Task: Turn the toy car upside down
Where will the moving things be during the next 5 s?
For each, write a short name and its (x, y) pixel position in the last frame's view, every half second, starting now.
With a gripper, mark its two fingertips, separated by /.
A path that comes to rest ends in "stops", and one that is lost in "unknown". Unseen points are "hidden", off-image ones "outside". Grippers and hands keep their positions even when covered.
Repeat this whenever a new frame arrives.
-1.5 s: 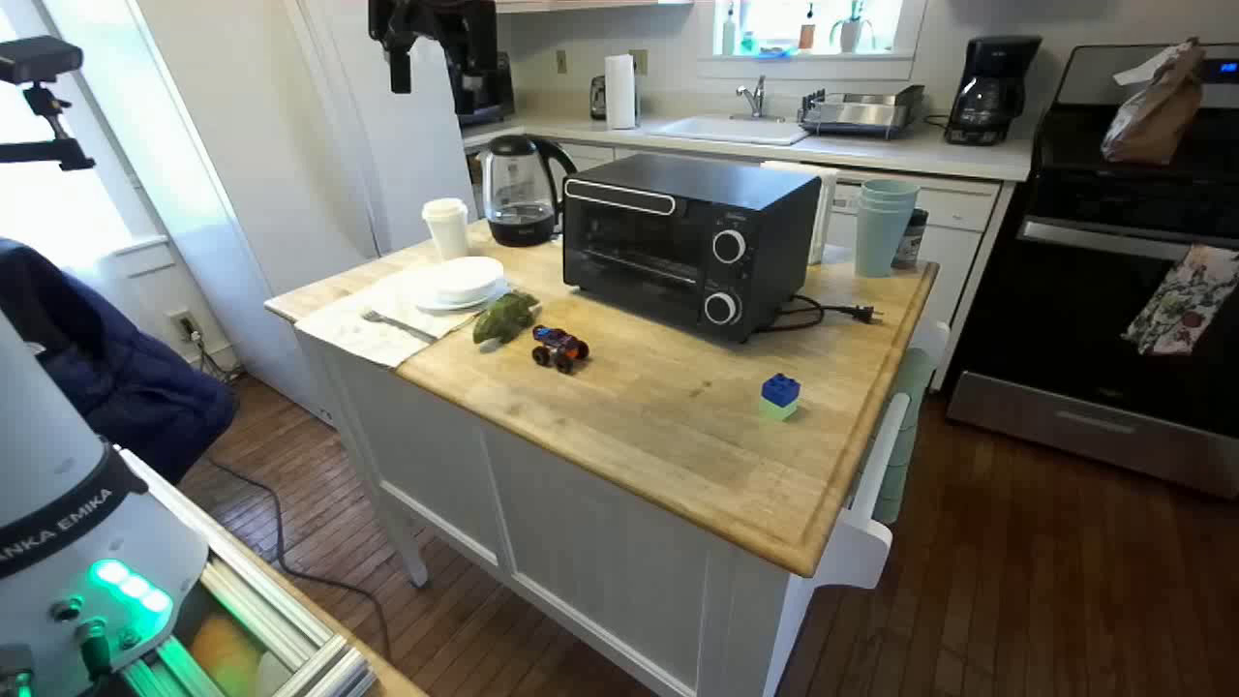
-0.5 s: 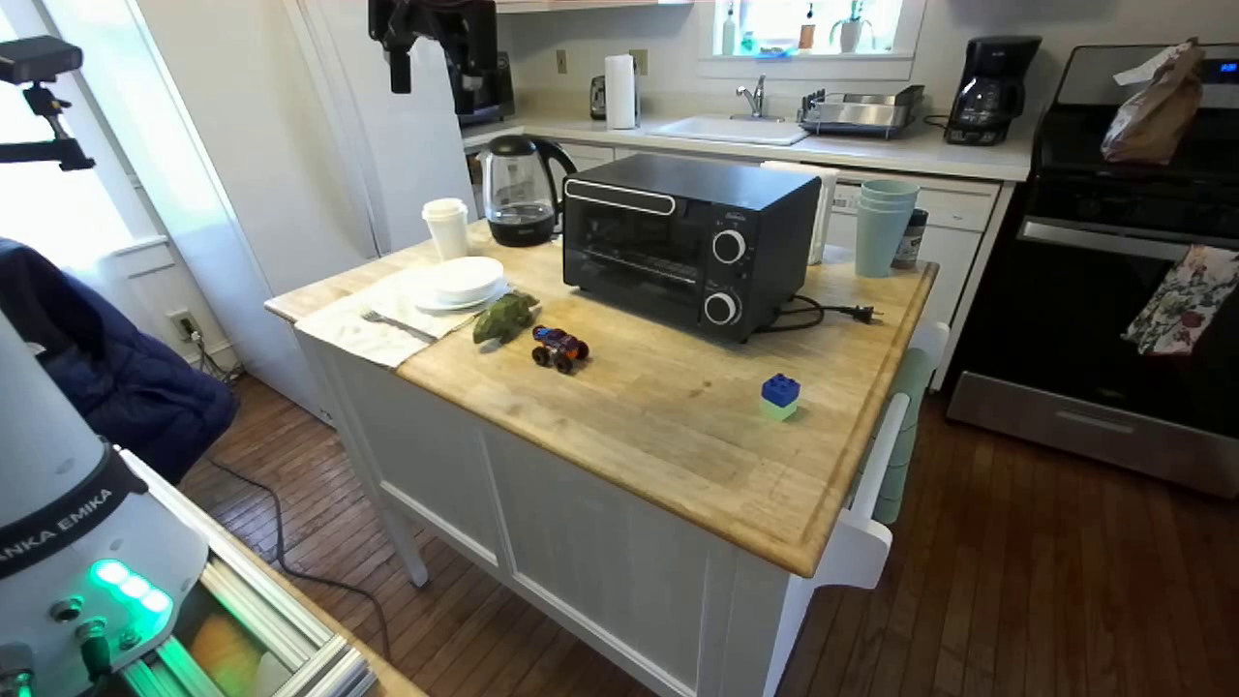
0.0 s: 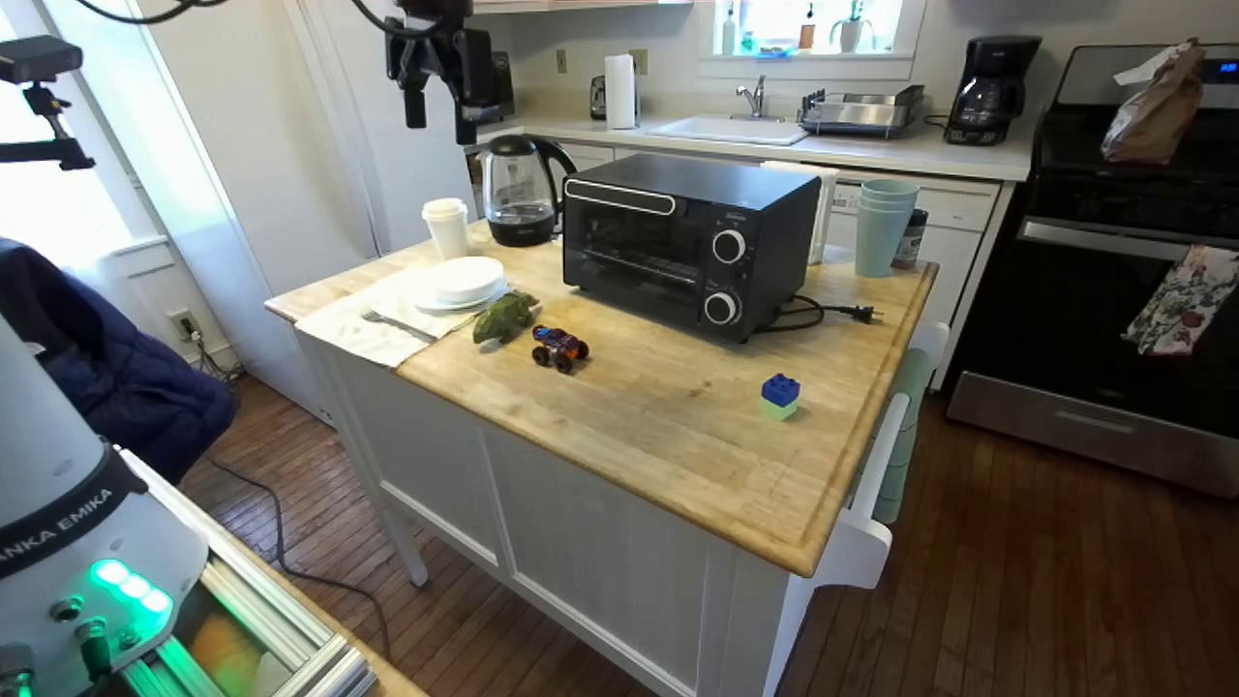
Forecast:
gripper: (467, 142)/(421, 128) (453, 226)/(436, 210) (468, 264)/(460, 243) (473, 270)/(470, 248) (518, 313)/(522, 286) (535, 336)/(548, 305) (551, 344)/(570, 312) (560, 352)/(582, 319) (566, 357)/(581, 335) (572, 352)/(582, 336) (569, 354)/(587, 325)

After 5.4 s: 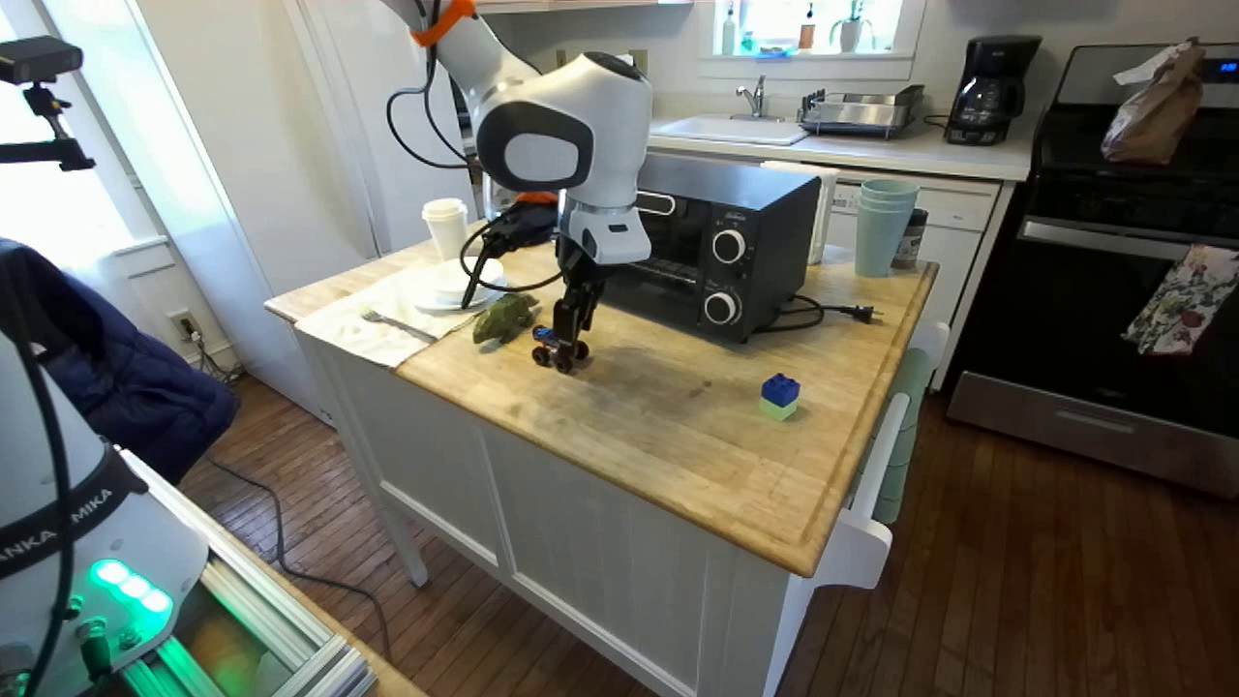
blue and orange toy car: (560, 348) (556, 348) (561, 339) (591, 337) (621, 336) (642, 336) (645, 340) (648, 343) (651, 346) stops
gripper: (567, 354)/(583, 330) (570, 350)/(577, 340) (576, 342)/(583, 332) (610, 333)/(615, 323) (641, 320)/(644, 313) (657, 316)/(659, 309) (652, 324)/(655, 316) (652, 327)/(655, 319) (654, 326)/(656, 319) (654, 329)/(657, 322) (640, 347)/(647, 330)

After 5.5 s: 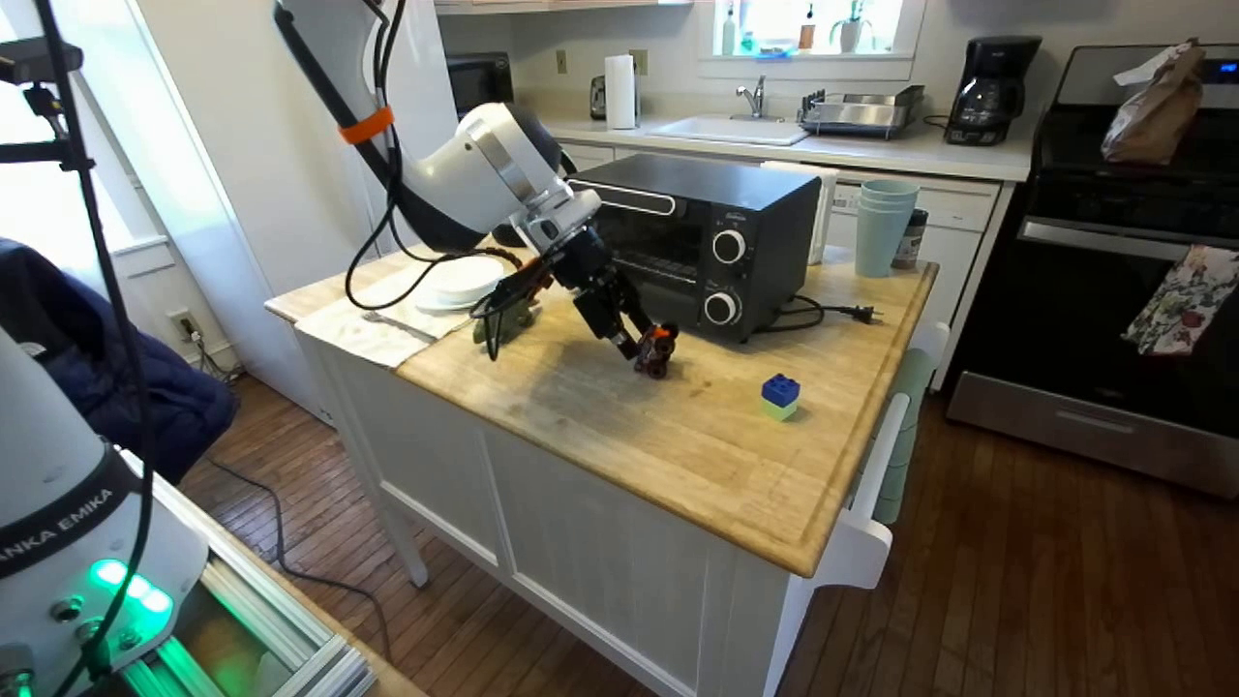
blue and orange toy car: (656, 350) (659, 352) (660, 352) (660, 352) (660, 352) (660, 352) (660, 352) (660, 352) (622, 348) (610, 347) (610, 347)
gripper: (636, 352)/(648, 330) (644, 357)/(657, 332) (643, 357)/(655, 331) (651, 362)/(662, 334) (663, 362)/(671, 332) (666, 372)/(676, 341) (664, 378)/(676, 347) (658, 378)/(672, 350) (658, 375)/(665, 363) (648, 371)/(656, 359) (628, 379)/(645, 356)

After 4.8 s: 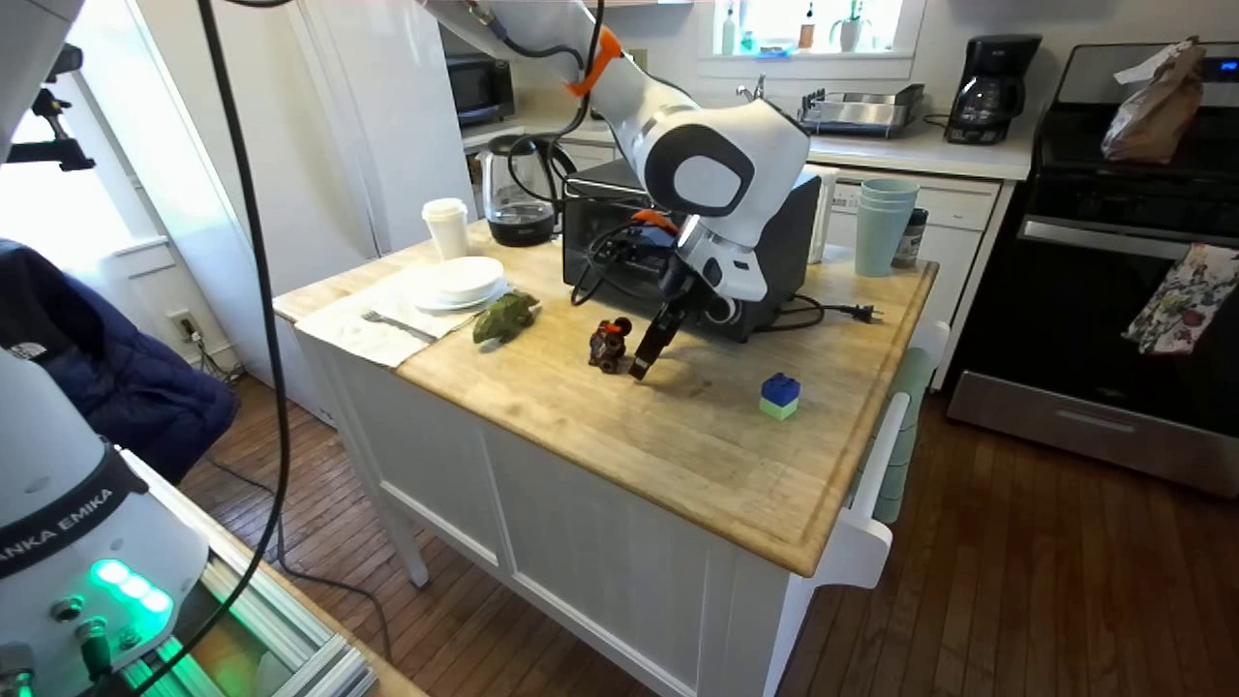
gripper: (636, 377)/(650, 357) (624, 380)/(641, 357) (612, 380)/(628, 359) (602, 379)/(619, 358) (597, 376)/(613, 358) (597, 373)/(609, 359) (603, 371)/(614, 357) (624, 369)/(633, 354) (634, 362)/(642, 346) (625, 364)/(635, 343) (620, 368)/(633, 342)

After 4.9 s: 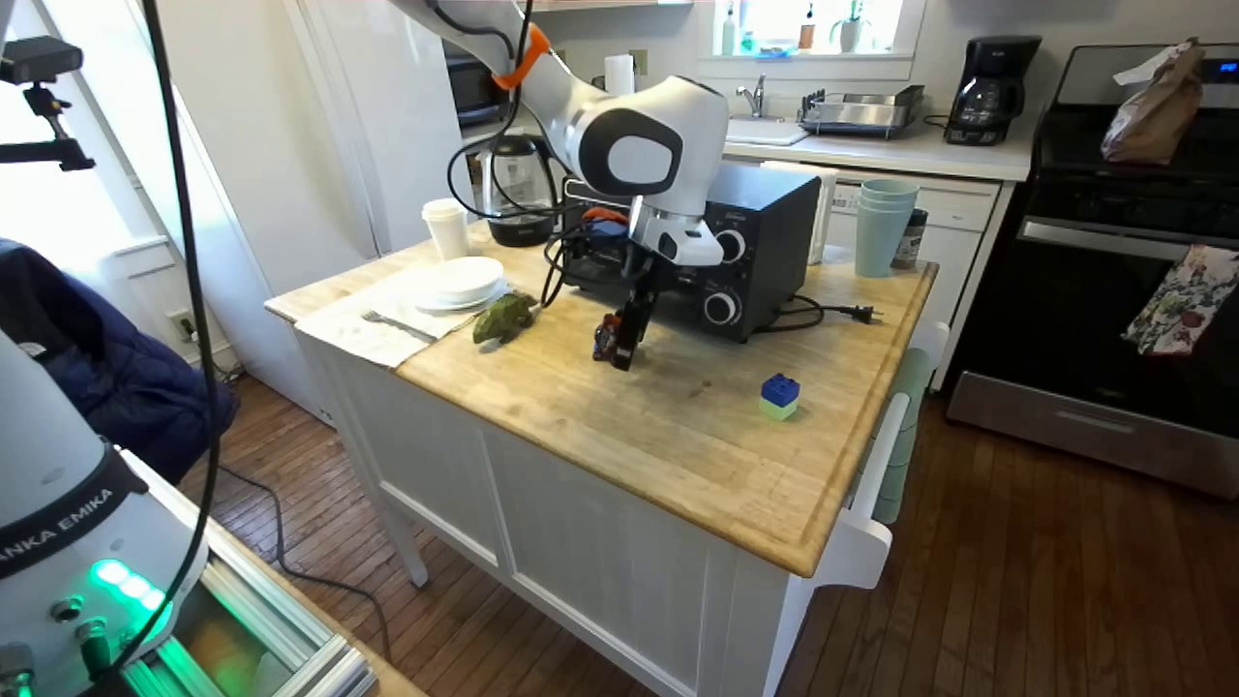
gripper: (622, 367)/(636, 342) (613, 372)/(624, 346) (607, 373)/(621, 348) (616, 369)/(624, 343) (619, 369)/(618, 340) (611, 364)/(608, 336) (600, 368)/(598, 341) (594, 368)/(594, 350) (597, 365)/(597, 348) (616, 353)/(617, 338) (629, 351)/(630, 339)

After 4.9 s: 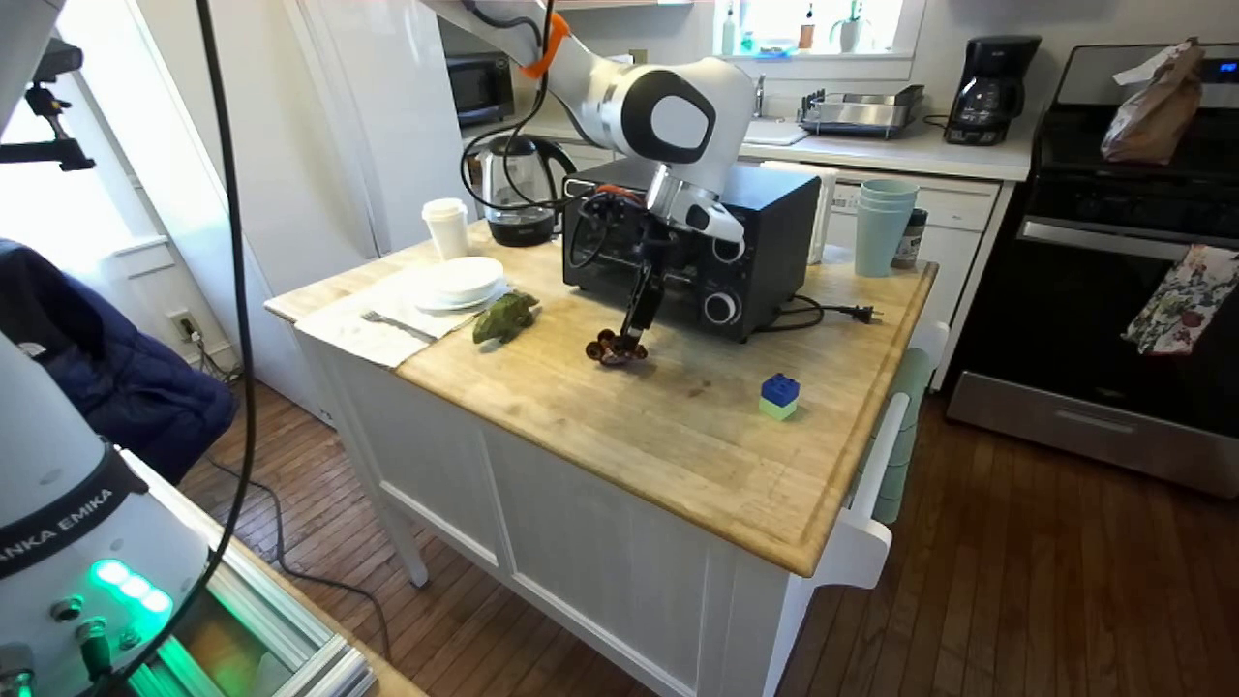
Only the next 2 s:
gripper: (627, 350)/(627, 338) (635, 348)/(637, 332) (631, 327)/(633, 308) (648, 295)/(646, 274) (651, 268)/(640, 246)

